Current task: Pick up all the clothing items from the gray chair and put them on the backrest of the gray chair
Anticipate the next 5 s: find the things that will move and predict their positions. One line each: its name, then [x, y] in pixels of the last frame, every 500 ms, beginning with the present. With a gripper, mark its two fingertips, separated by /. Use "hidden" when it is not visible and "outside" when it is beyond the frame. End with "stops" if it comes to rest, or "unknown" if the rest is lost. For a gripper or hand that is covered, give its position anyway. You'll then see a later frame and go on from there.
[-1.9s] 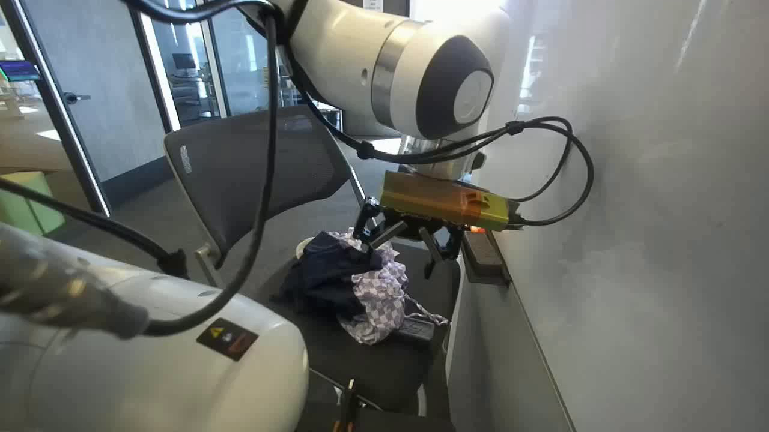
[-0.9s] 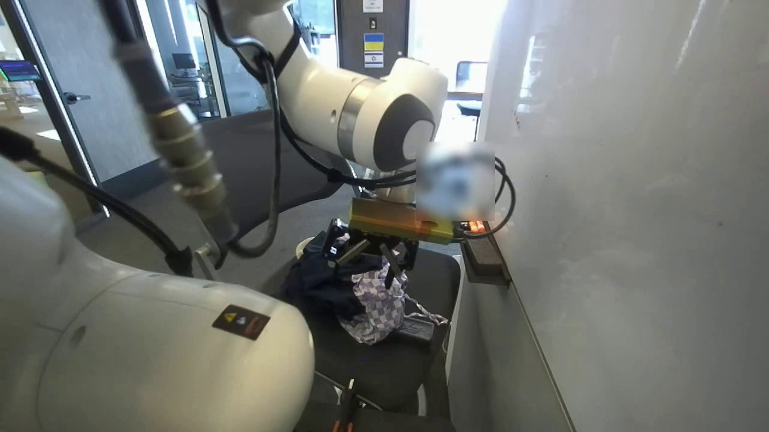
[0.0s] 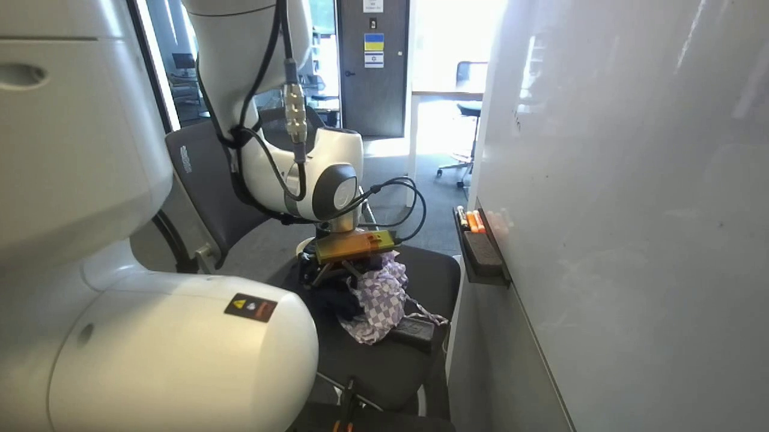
dark navy garment: [324, 278] [324, 284] [325, 281] [325, 278] [323, 258] [308, 193] [277, 133] [231, 126] [220, 142] [223, 160] [229, 179]
purple checkered garment: [375, 294] [374, 294] [373, 290] [373, 286] [366, 266] [344, 217] [313, 171] [274, 162] [259, 157] [254, 150] [250, 144]
gripper: [353, 287]/[315, 296] [360, 286]/[326, 302] [350, 291]/[330, 302] [355, 295]/[349, 298] [347, 243]/[340, 246] [333, 169]/[326, 172] [291, 99]/[284, 101] [239, 91]/[231, 93] [208, 90]/[201, 93] [189, 97]/[175, 101] [200, 85]/[165, 94]

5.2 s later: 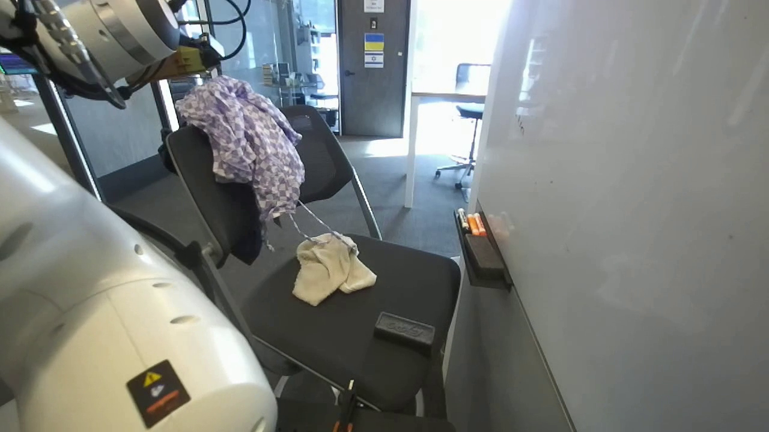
cream cloth: [330, 269] [330, 269] [330, 269] [330, 269] [330, 269] [330, 269] [335, 271] [334, 267] [332, 245] [321, 197] [307, 153]
gripper: [217, 66]/[179, 73] [288, 29]/[252, 37] [328, 132]/[291, 141] [351, 228]/[312, 236] [345, 273]/[310, 282] [340, 275]/[307, 284] [339, 282]/[316, 288] [328, 276]/[321, 278] [337, 232]/[331, 235] [321, 168]/[314, 171] [298, 113]/[292, 117]

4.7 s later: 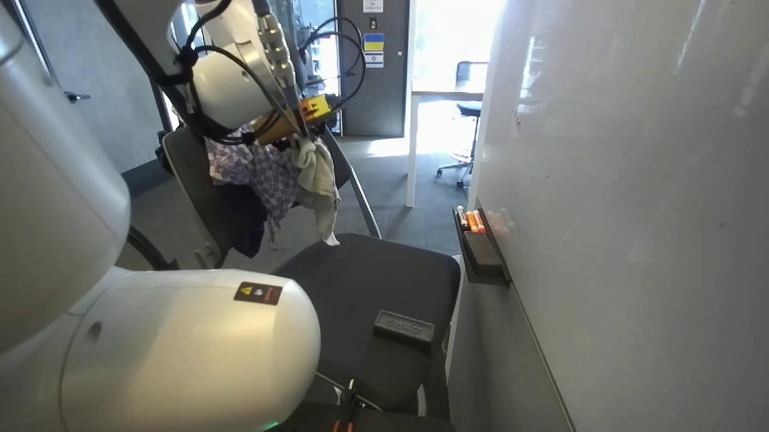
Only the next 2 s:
cream cloth: [315, 180] [304, 139] [278, 121] [259, 109] [264, 115]
gripper: [313, 148]/[306, 151] [290, 100]/[283, 103] [252, 69]/[246, 73] [212, 73]/[206, 76] [213, 76]/[194, 86]

